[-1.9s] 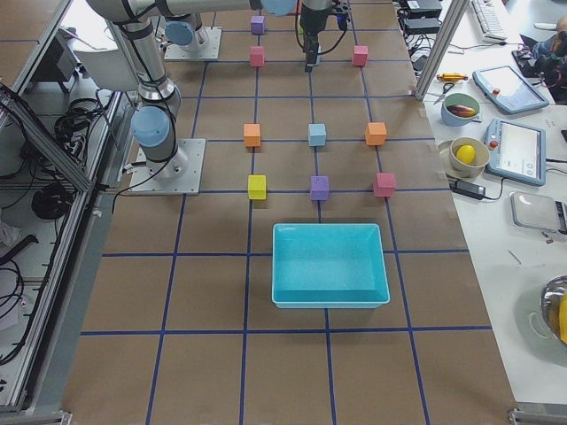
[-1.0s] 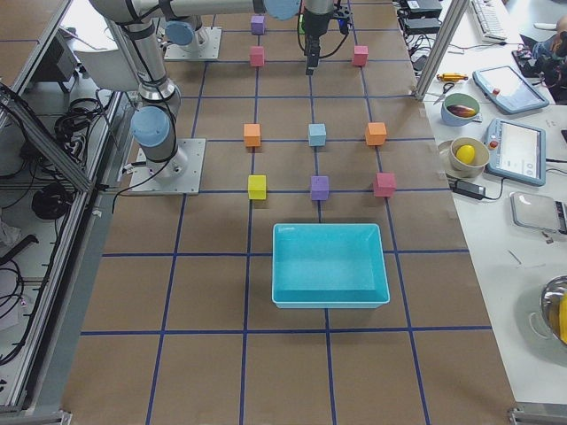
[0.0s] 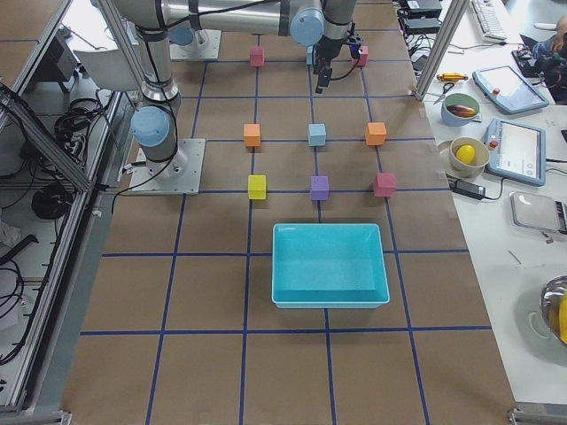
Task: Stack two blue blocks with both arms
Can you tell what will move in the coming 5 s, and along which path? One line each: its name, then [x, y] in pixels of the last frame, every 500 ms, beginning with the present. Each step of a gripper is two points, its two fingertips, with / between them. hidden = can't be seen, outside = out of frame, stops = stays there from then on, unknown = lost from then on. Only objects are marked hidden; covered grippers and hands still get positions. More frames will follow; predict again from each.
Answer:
light blue block: [317, 135] [317, 135] [317, 135] [318, 133] [322, 127] [322, 115] [317, 95] [313, 85] [312, 89] stops
left gripper: [319, 93]/[320, 86] [318, 110]/[319, 102] [318, 128]/[318, 119] [319, 139]/[318, 129] [324, 132]/[323, 123] [326, 120]/[324, 111] [321, 100]/[318, 91] [318, 90]/[314, 82] [317, 94]/[312, 86] [318, 96]/[313, 87] [321, 94]/[317, 85]
right gripper: outside outside outside [312, 55]/[312, 49] [313, 54]/[313, 48] [315, 51]/[315, 45] [321, 43]/[321, 37] [323, 39]/[323, 33] [323, 39]/[323, 33] [323, 43]/[323, 36] [321, 49]/[321, 42]

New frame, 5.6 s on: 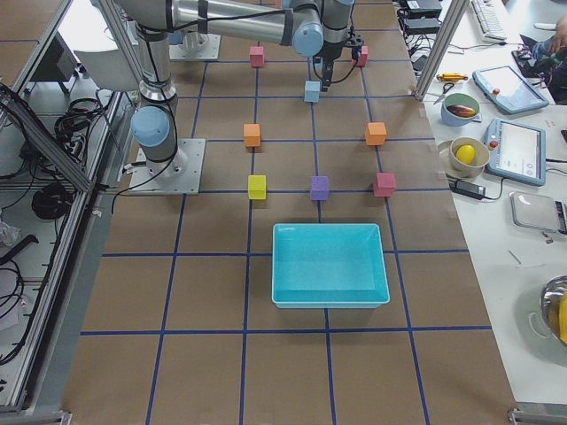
light blue block: [319, 53] [318, 64] [317, 74] [315, 74] stops
left gripper: [325, 91]/[322, 82] [318, 85]/[314, 78] [312, 79]/[306, 74] [313, 81]/[301, 75] [313, 82]/[301, 78] [314, 82]/[300, 77] [315, 81]/[299, 77] [309, 80]/[300, 76] [303, 79]/[300, 74] stops
right gripper: [320, 57]/[320, 50] [319, 67]/[318, 60] [318, 76]/[317, 69] [316, 77]/[315, 70] [315, 79]/[315, 72] [315, 78]/[314, 70] [315, 75]/[314, 67] outside outside outside outside

